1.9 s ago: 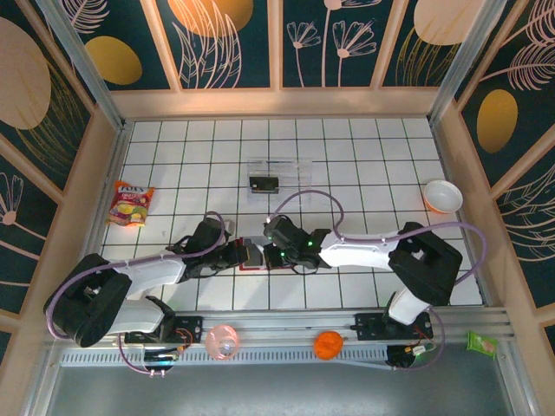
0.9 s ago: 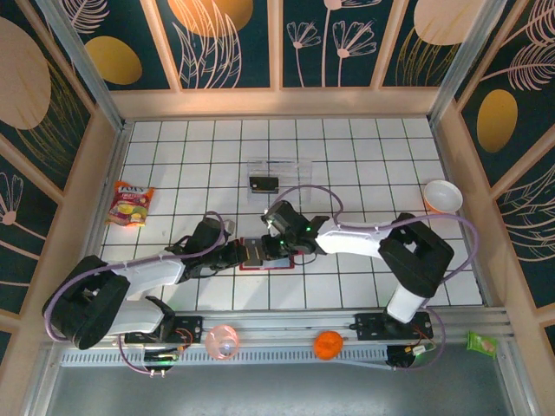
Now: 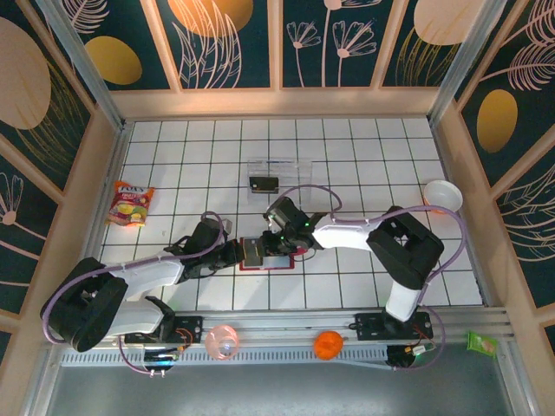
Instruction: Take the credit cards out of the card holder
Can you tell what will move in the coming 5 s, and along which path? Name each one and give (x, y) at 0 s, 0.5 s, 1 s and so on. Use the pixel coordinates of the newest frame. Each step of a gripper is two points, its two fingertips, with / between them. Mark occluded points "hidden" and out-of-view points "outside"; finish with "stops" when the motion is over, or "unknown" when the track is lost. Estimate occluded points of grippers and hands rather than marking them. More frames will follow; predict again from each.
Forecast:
black credit card: (253, 252) (253, 252) (254, 252) (258, 251) (258, 250) (258, 250) (259, 250) (260, 250) (262, 250) (272, 249) (272, 249)
robot's right gripper: (260, 252)/(265, 252) (257, 252)/(262, 252) (258, 252)/(264, 251) (260, 249)/(268, 247) (266, 246)/(271, 245) (263, 248)/(268, 247) (267, 248)/(271, 248) (265, 250)/(269, 250) (272, 250)/(272, 250) (283, 250)/(283, 250) (283, 248)/(285, 247)

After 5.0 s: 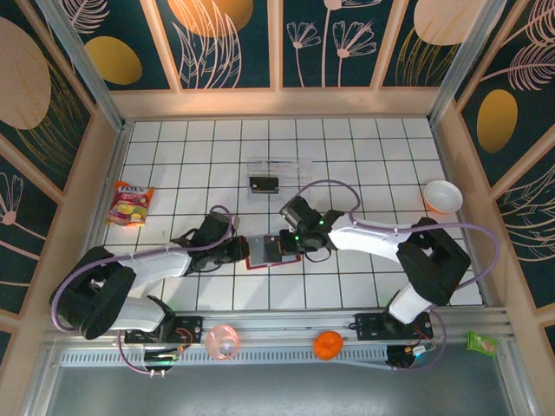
black credit card: (272, 249) (272, 249) (273, 249) (273, 249) (283, 244) (280, 247) (280, 248) (275, 230) (263, 189) (262, 180) (263, 181)
robot's left gripper: (248, 250)/(248, 250) (261, 246)/(263, 246) (262, 249)/(262, 249) (263, 249)/(263, 249) (258, 246)/(261, 246) (239, 243)/(247, 241) (238, 247)/(247, 246) (238, 248)/(249, 246) (234, 245)/(247, 242) (225, 242)/(242, 237) (224, 241)/(241, 235)
robot's right gripper: (284, 248)/(285, 248) (272, 238)/(280, 239) (277, 246)/(284, 247) (277, 246)/(281, 247) (287, 240)/(287, 240) (283, 239)/(283, 239) (280, 245)/(281, 245) (279, 217)/(279, 217) (263, 180)/(263, 179) stops

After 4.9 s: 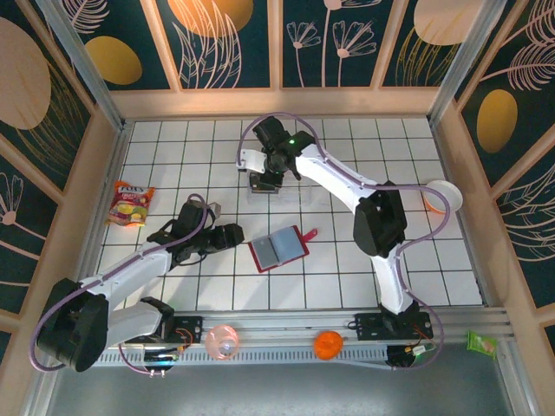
robot's left gripper: (225, 241)/(241, 235) (223, 242)/(239, 236) (223, 242)/(239, 236) (224, 242)/(240, 237) (224, 242)/(240, 236) (225, 242)/(241, 236) (225, 236)/(242, 230) (217, 233)/(240, 225) (213, 233)/(235, 225) (213, 236)/(235, 228) (233, 246)/(240, 243)
robot's right gripper: (263, 175)/(263, 175) (264, 179)/(264, 179) (264, 181)/(264, 181) (262, 182)/(262, 182) (262, 185)/(262, 185) (257, 177)/(258, 170) (249, 158)/(257, 151) (261, 242)/(270, 237) (262, 261)/(270, 255) (265, 259)/(266, 258) (257, 250)/(257, 250)

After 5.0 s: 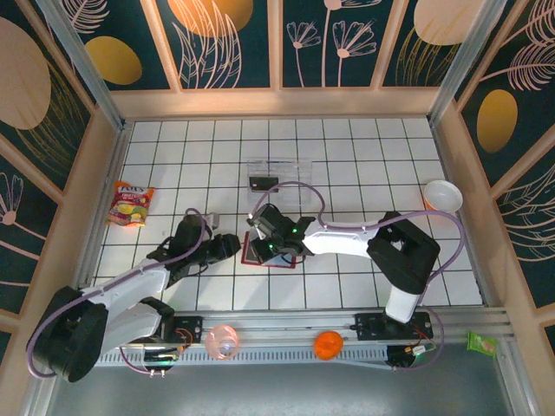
robot's left gripper: (233, 246)/(240, 243) (247, 251)/(247, 251) (251, 254)/(251, 254) (252, 256)/(252, 256) (253, 256)/(253, 256) (253, 256)/(253, 256) (254, 244)/(254, 244) (250, 245)/(250, 245) stops
robot's right gripper: (257, 250)/(257, 250) (259, 253)/(259, 253) (258, 253)/(258, 253) (272, 252)/(272, 252) (287, 248)/(295, 247) (282, 260)/(283, 259) (260, 251)/(267, 250) stops

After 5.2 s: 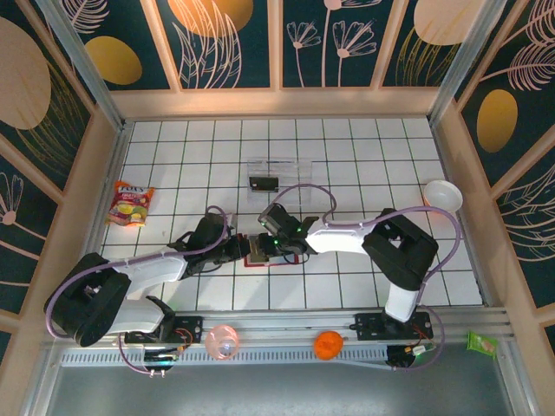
black credit card: (258, 249) (263, 249) (263, 249) (264, 249) (264, 249) (264, 249) (264, 249) (265, 248) (276, 247) stops
robot's right gripper: (261, 249)/(268, 248) (263, 245)/(270, 244) (265, 247)/(271, 246) (271, 247)/(277, 247) (270, 247)/(276, 247) (265, 247)/(270, 247) (270, 249)/(275, 249) (272, 249)/(274, 249) (284, 247)/(284, 247) (286, 244)/(286, 244) (281, 246)/(284, 246)

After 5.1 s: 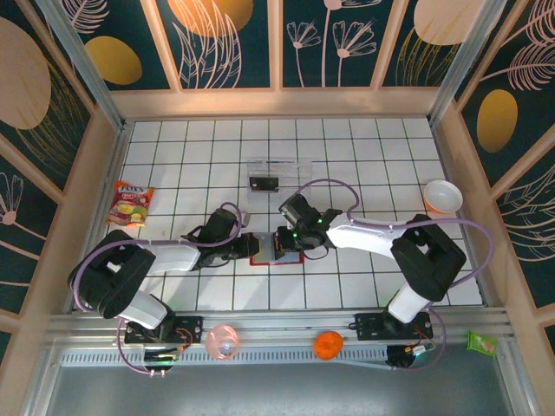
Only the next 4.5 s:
black credit card: (279, 246) (272, 210) (270, 201) (267, 193) (265, 186) stops
robot's left gripper: (259, 247)/(259, 247) (257, 246)/(262, 246) (241, 236)/(262, 233) (220, 240)/(243, 233) (217, 243)/(241, 236) (216, 244)/(240, 236) (216, 245)/(240, 237) (216, 244)/(241, 236) (214, 235)/(238, 227) (209, 238)/(234, 230)
robot's right gripper: (282, 245)/(282, 245) (277, 212)/(278, 212) (271, 173)/(271, 173) (266, 178)/(266, 178) (264, 184)/(264, 183) (265, 183)/(265, 183) (267, 185)/(267, 185) (261, 180)/(262, 172) (248, 161)/(255, 153) (256, 239)/(263, 234)

